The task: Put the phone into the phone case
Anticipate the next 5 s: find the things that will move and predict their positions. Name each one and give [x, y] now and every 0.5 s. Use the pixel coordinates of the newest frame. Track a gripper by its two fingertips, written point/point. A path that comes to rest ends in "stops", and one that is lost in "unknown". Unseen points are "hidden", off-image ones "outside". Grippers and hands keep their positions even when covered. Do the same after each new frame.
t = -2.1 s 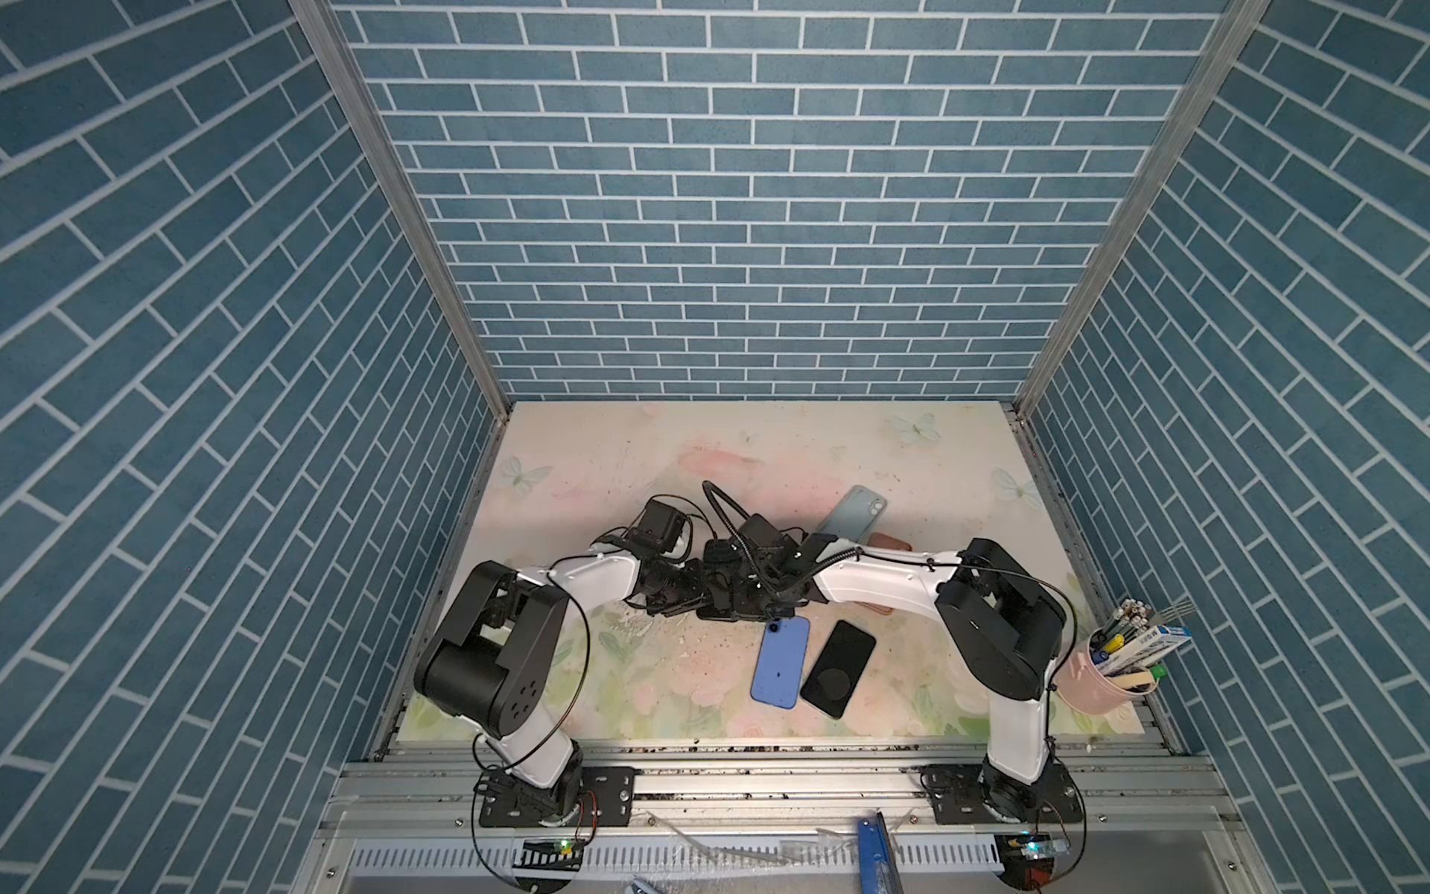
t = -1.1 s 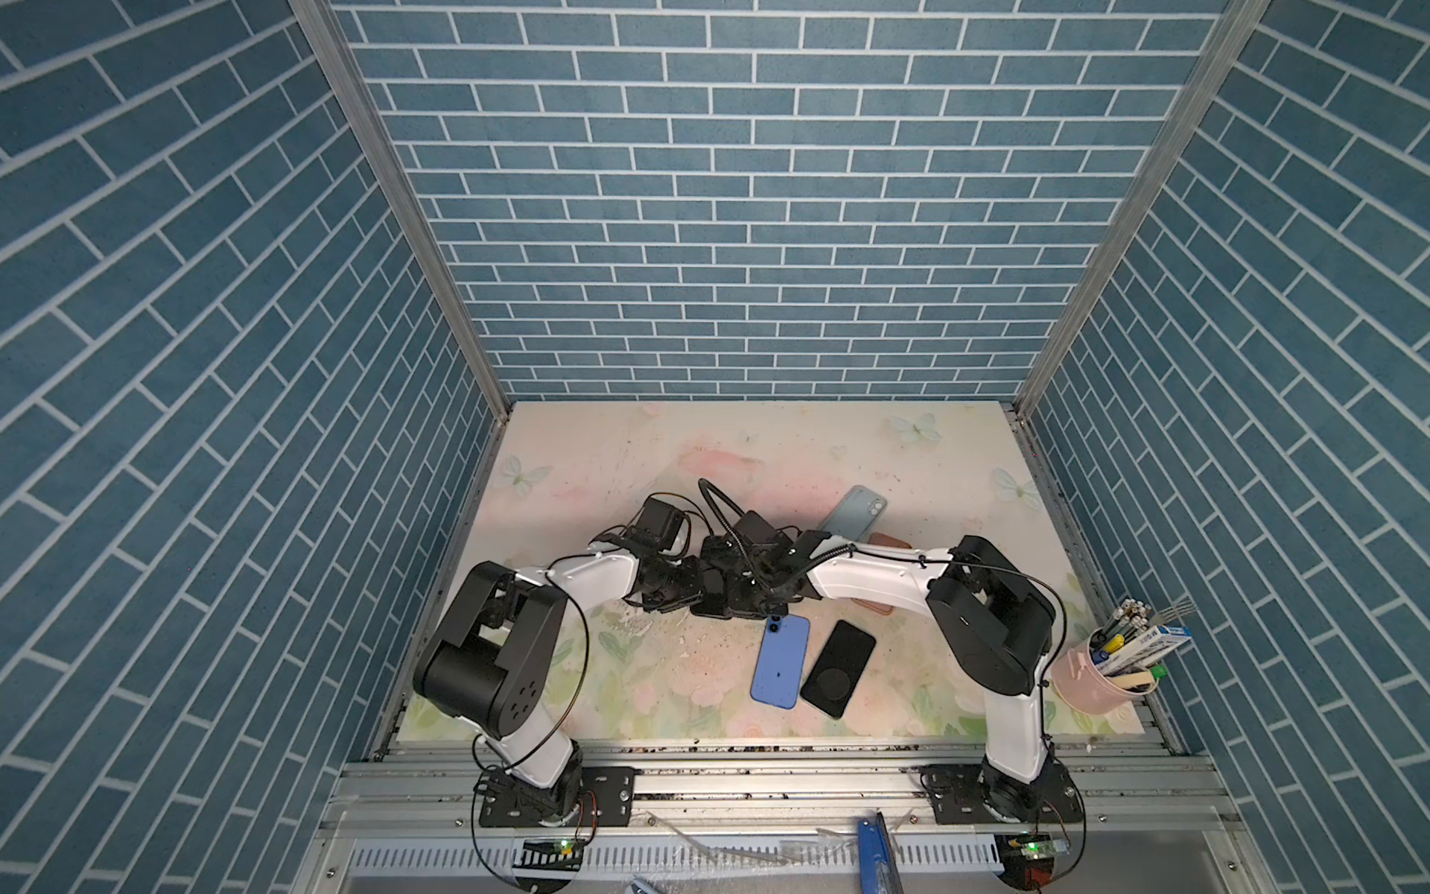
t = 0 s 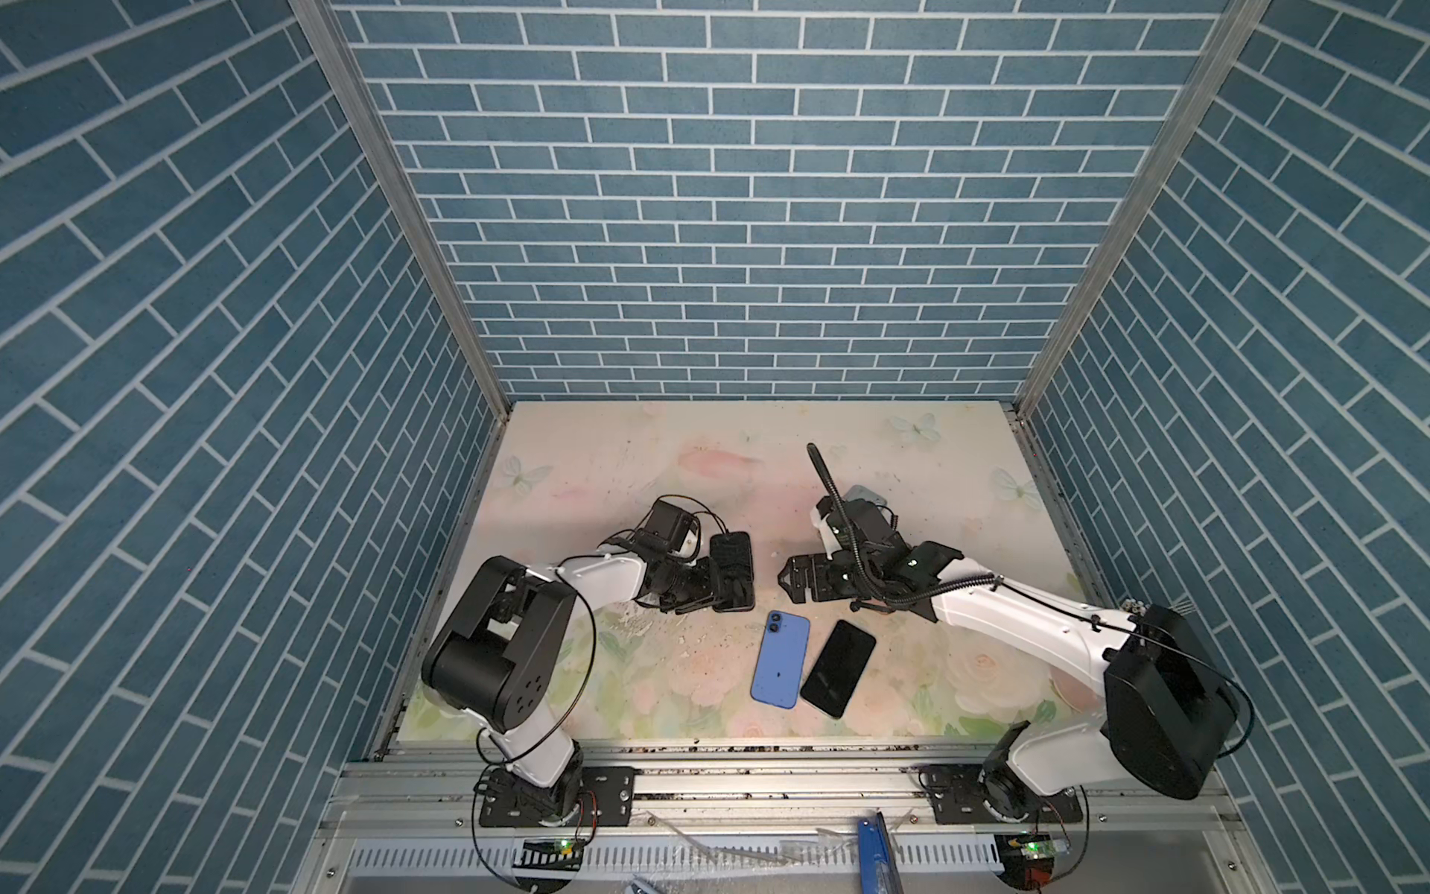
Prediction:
robot's right gripper: [779, 580]/[826, 575] [746, 554]/[783, 546] [757, 573]/[777, 572] [758, 575]/[781, 574] [762, 575]/[785, 574] [764, 586]/[785, 584] [746, 574]/[765, 575] [741, 591]/[761, 589] [734, 577]/[753, 575] [746, 587]/[764, 586] [757, 572]/[770, 573]

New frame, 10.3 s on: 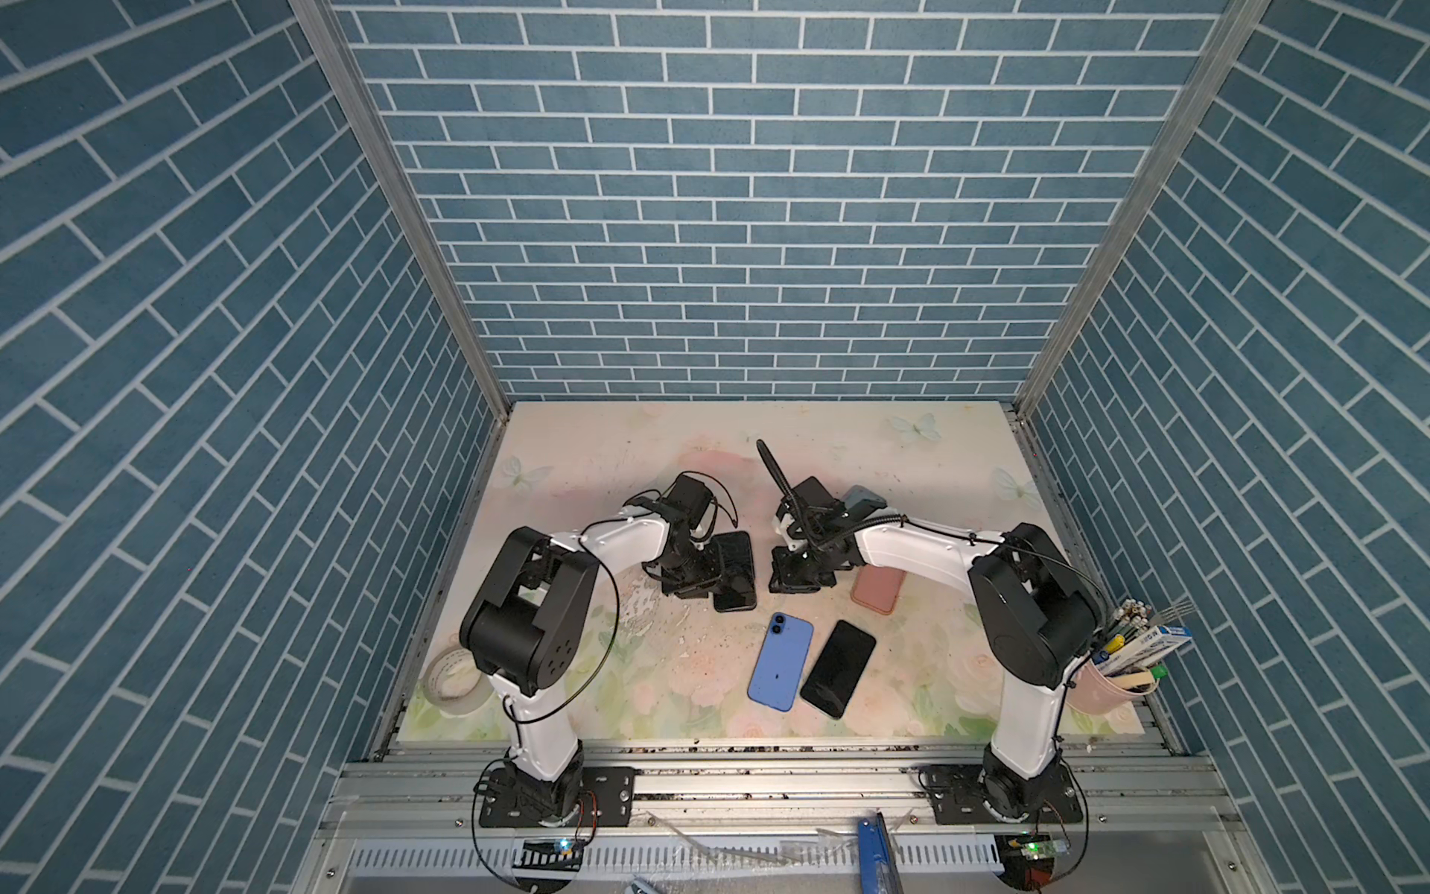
black phone in black case: [731, 572] [731, 572] [731, 572] [735, 571] [744, 570] [753, 568] [755, 568] [756, 567] [761, 565] [764, 569] [764, 587]
robot's left gripper: [709, 593]/[722, 589] [712, 592]/[725, 588] [713, 592]/[725, 588] [714, 592]/[725, 588] [713, 592]/[725, 587] [737, 605]/[749, 600] [715, 562]/[728, 556] [714, 550]/[727, 545] [742, 570]/[755, 566] [739, 498]/[755, 498] [750, 536]/[764, 533]
robot's right gripper: [769, 590]/[777, 590] [750, 592]/[756, 592] [750, 595]/[750, 595] [752, 602]/[752, 602] [751, 603]/[752, 603] [792, 572]/[813, 573] [809, 580]/[821, 581] [795, 576]/[805, 577] [798, 586]/[808, 587] [801, 577]/[816, 579] [789, 598]/[807, 603]

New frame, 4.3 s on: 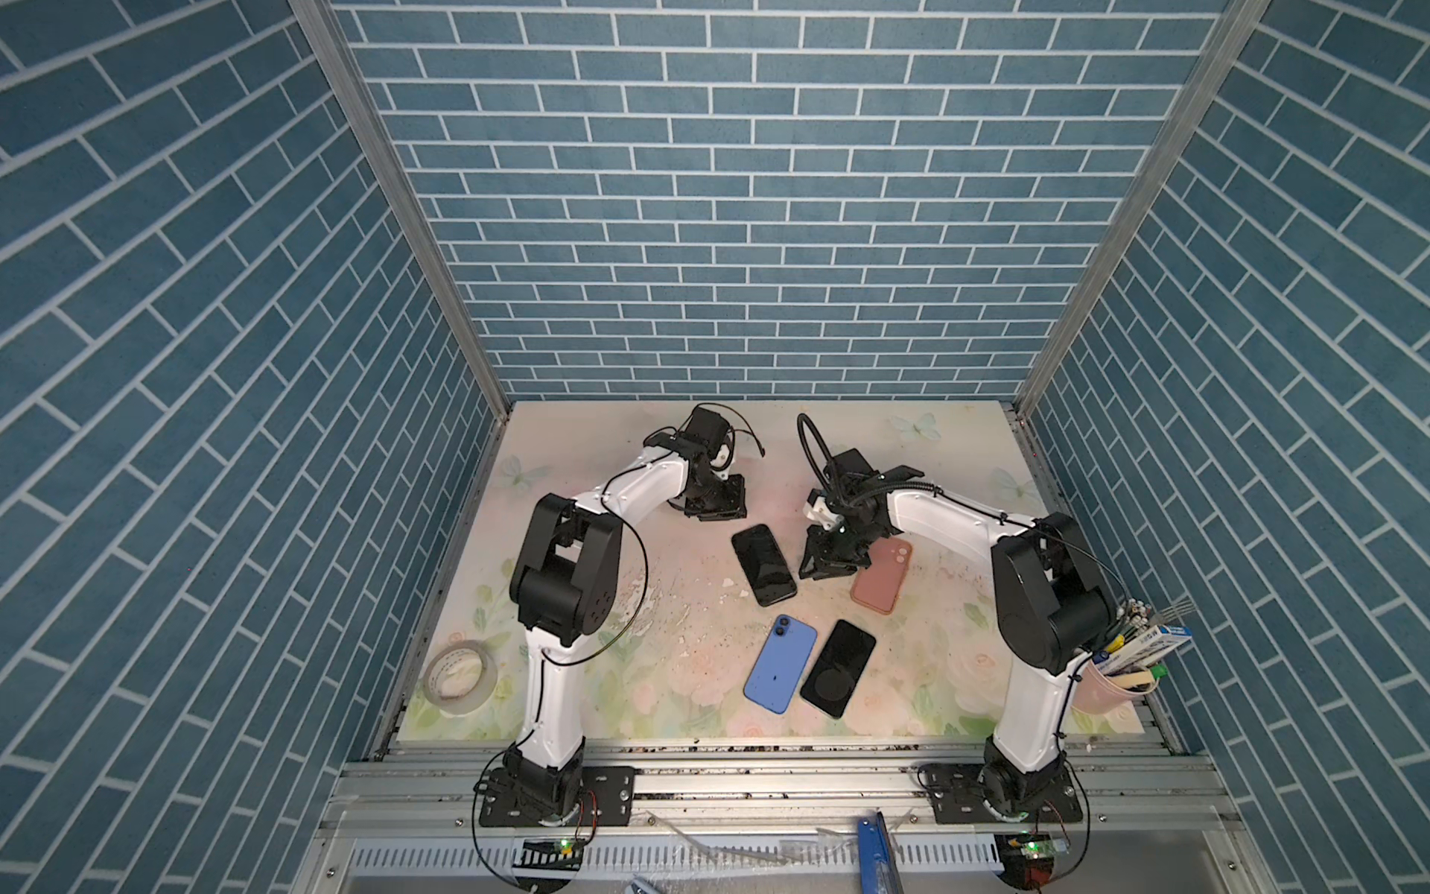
black phone in black case: [764, 563] [764, 581] [764, 599] stops
robot's left gripper: [731, 515]/[746, 514] [755, 514]/[770, 512] [726, 572]/[741, 569] [716, 575]/[734, 576] [713, 586]/[728, 587] stops
robot's right gripper: [800, 577]/[812, 578] [801, 598]/[819, 601] [782, 579]/[799, 583] [805, 591]/[817, 591] [810, 602]/[821, 601] [809, 611]/[816, 610] [803, 607]/[808, 607] stops

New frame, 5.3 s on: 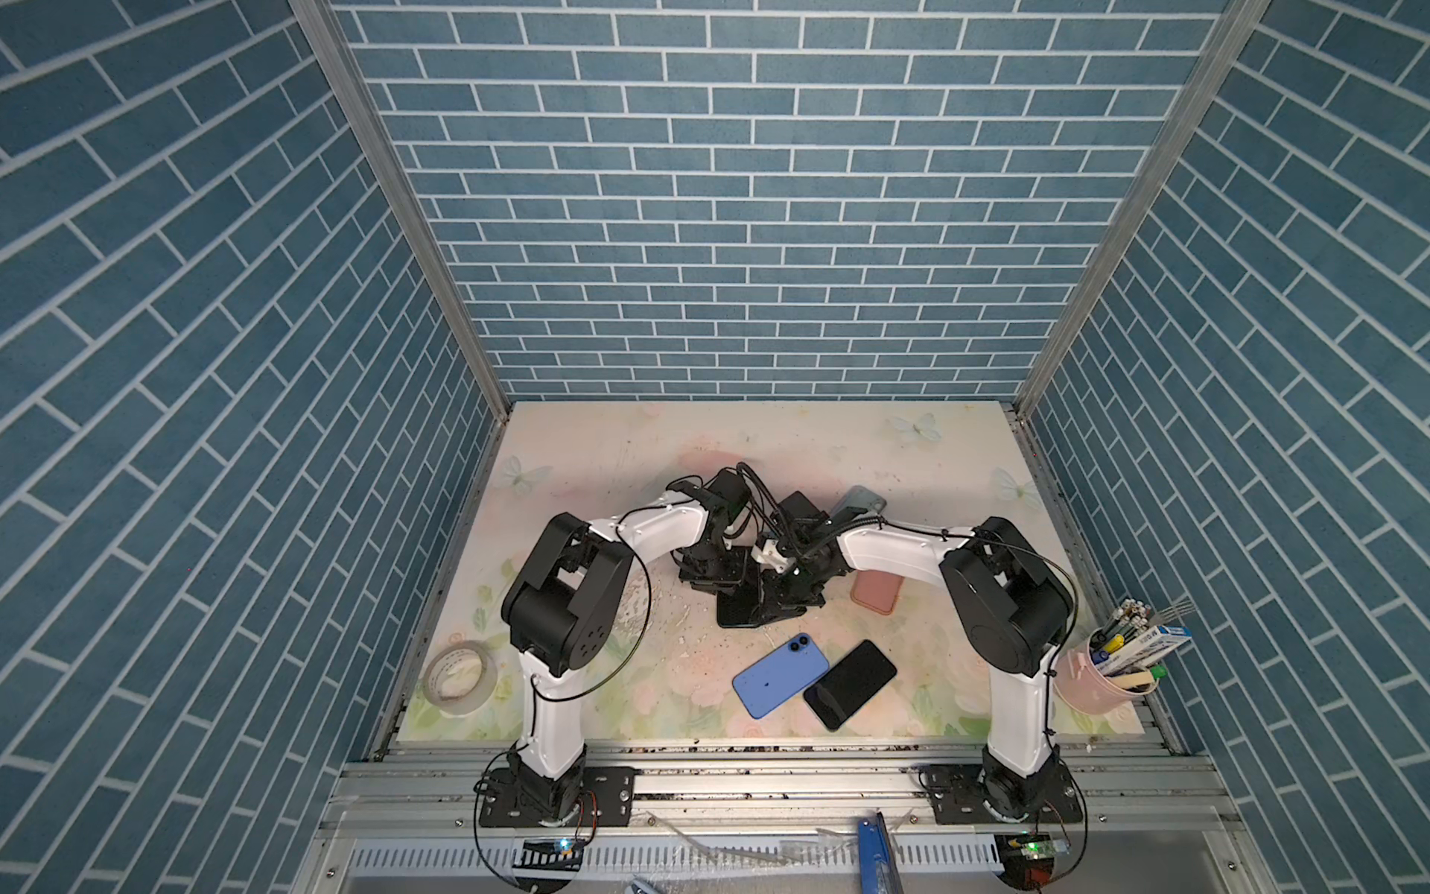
black phone in black case: [740, 588] [735, 586] [743, 584] [744, 583] [746, 583] [754, 581] [764, 577] [768, 575] [771, 571] stops
robot's left gripper: [719, 592]/[733, 593] [711, 598]/[726, 598] [718, 617]/[738, 613] [722, 601]/[743, 596] [726, 605]/[745, 600] [726, 603]/[741, 599] [755, 606]/[771, 602] [744, 591]/[760, 588] [758, 591]/[773, 587] stops
robot's right gripper: [763, 632]/[764, 632] [736, 647]/[750, 647] [773, 595]/[795, 596] [767, 584]/[775, 587] [757, 618]/[767, 619] [755, 618]/[764, 620] [773, 597]/[783, 600] [800, 590]/[810, 589] [802, 592]/[803, 592] stops

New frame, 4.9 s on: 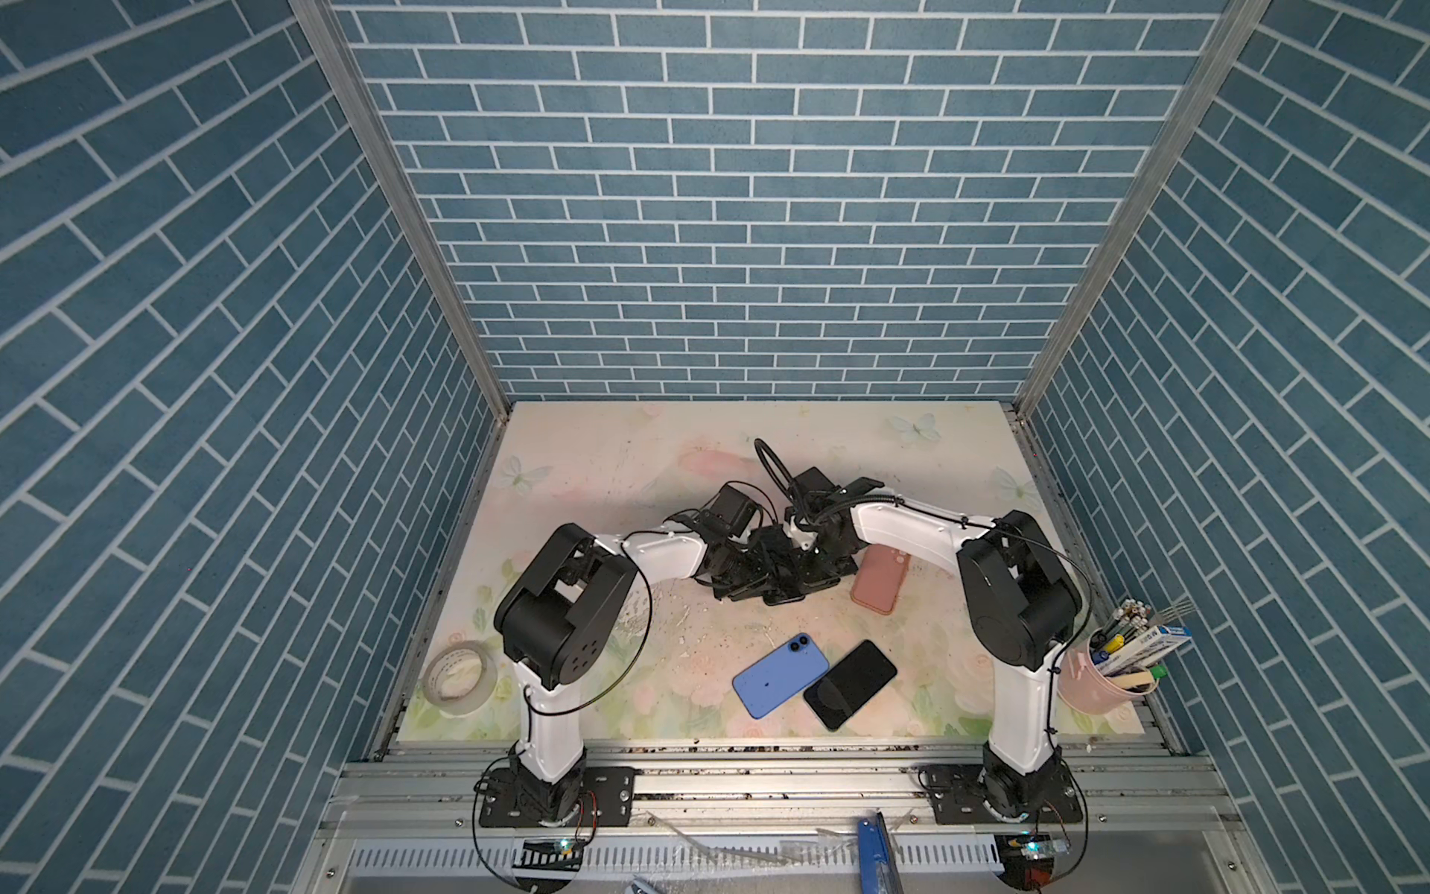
black phone in black case: [775, 565] [775, 565] [777, 563] [781, 564] [784, 566] [784, 566] [770, 524] [757, 488] stops
robot's left gripper: [763, 594]/[777, 588] [764, 594]/[777, 588] [765, 593]/[778, 587] [768, 593]/[782, 587] [699, 558]/[723, 556] [606, 577]/[641, 576] [573, 606]/[612, 606] stops
robot's right gripper: [804, 601]/[804, 601] [803, 603]/[803, 603] [802, 605]/[802, 605] [795, 605]/[824, 599] [786, 595]/[830, 584] [774, 593]/[811, 583] [753, 546]/[790, 537] [743, 510]/[777, 504] [797, 520]/[836, 516] [865, 513]/[884, 515] [862, 515]/[878, 518]

